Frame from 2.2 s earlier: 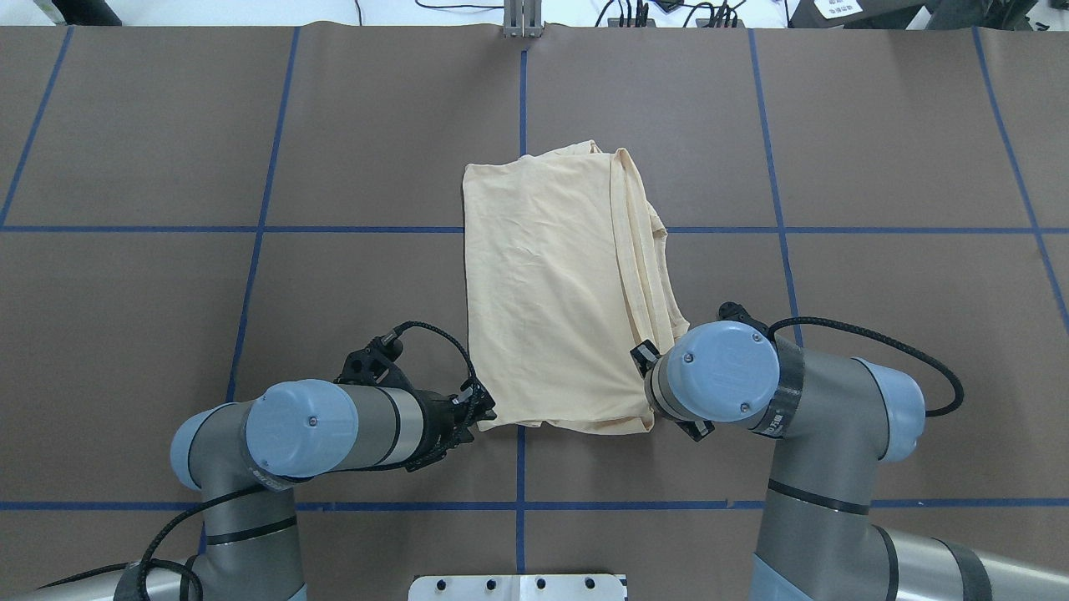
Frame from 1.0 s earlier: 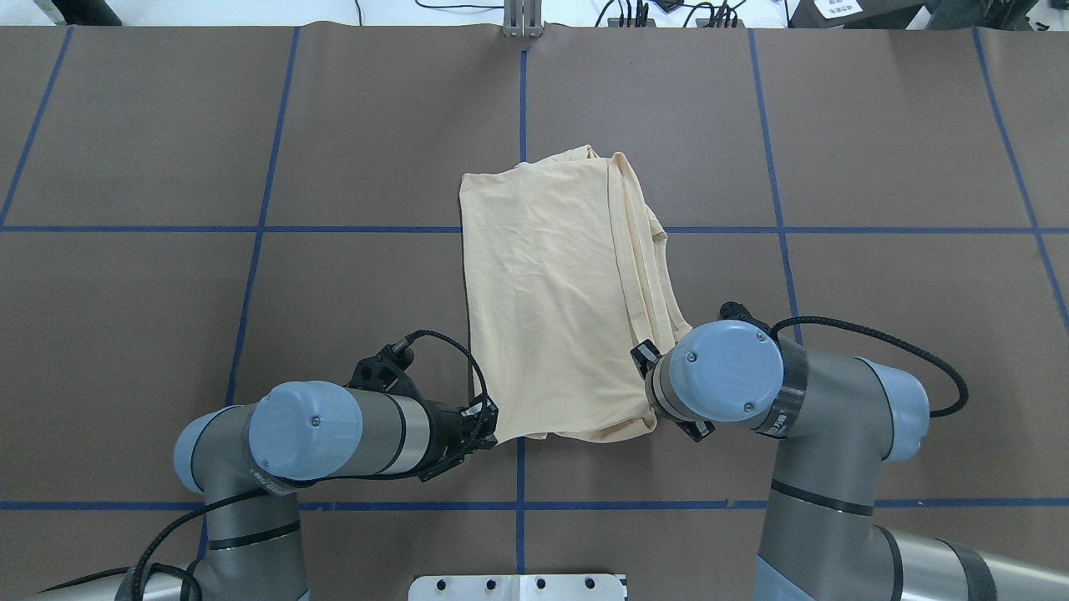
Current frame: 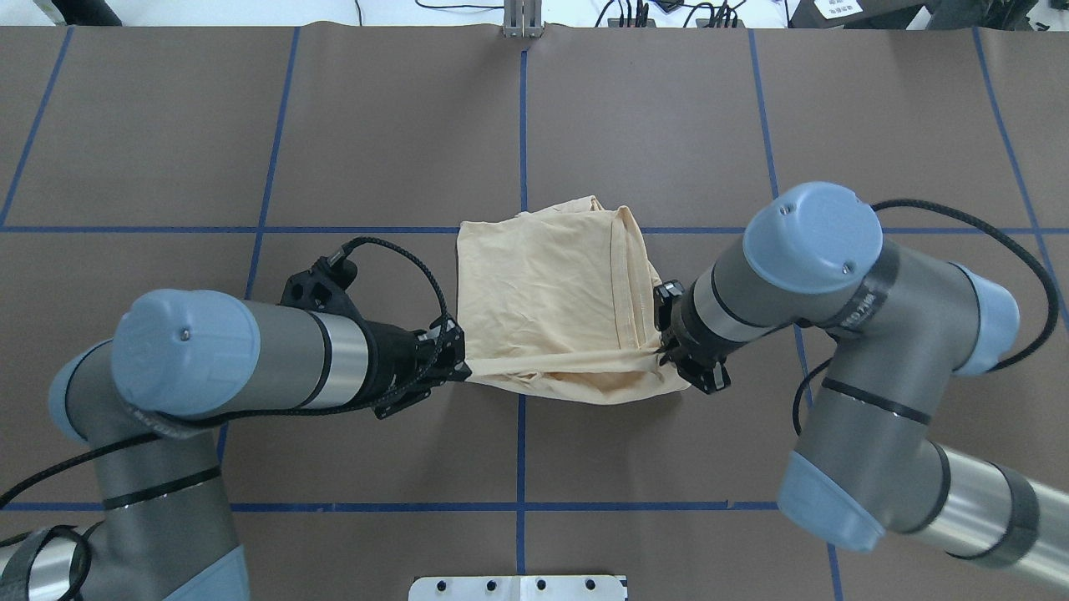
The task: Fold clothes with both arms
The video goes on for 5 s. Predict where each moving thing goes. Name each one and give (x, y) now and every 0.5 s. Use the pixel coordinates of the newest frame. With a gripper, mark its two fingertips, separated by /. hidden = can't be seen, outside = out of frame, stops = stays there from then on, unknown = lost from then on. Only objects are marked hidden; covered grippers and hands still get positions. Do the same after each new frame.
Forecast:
cream shirt: (560, 305) (560, 292) (560, 280) (560, 273) stops
robot's left gripper: (466, 372)/(466, 372) (461, 270)/(462, 269) (462, 234)/(462, 233) (460, 215)/(461, 214) (434, 191)/(456, 172) (416, 169)/(443, 149) (304, 155)/(334, 150) (130, 151)/(161, 162) outside outside outside
robot's right gripper: (663, 363)/(665, 366) (636, 260)/(637, 264) (621, 211)/(623, 214) (613, 203)/(614, 205) (606, 161)/(615, 181) (625, 98)/(654, 145) (722, 89)/(767, 128) (892, 98)/(950, 124) (1066, 159)/outside outside outside

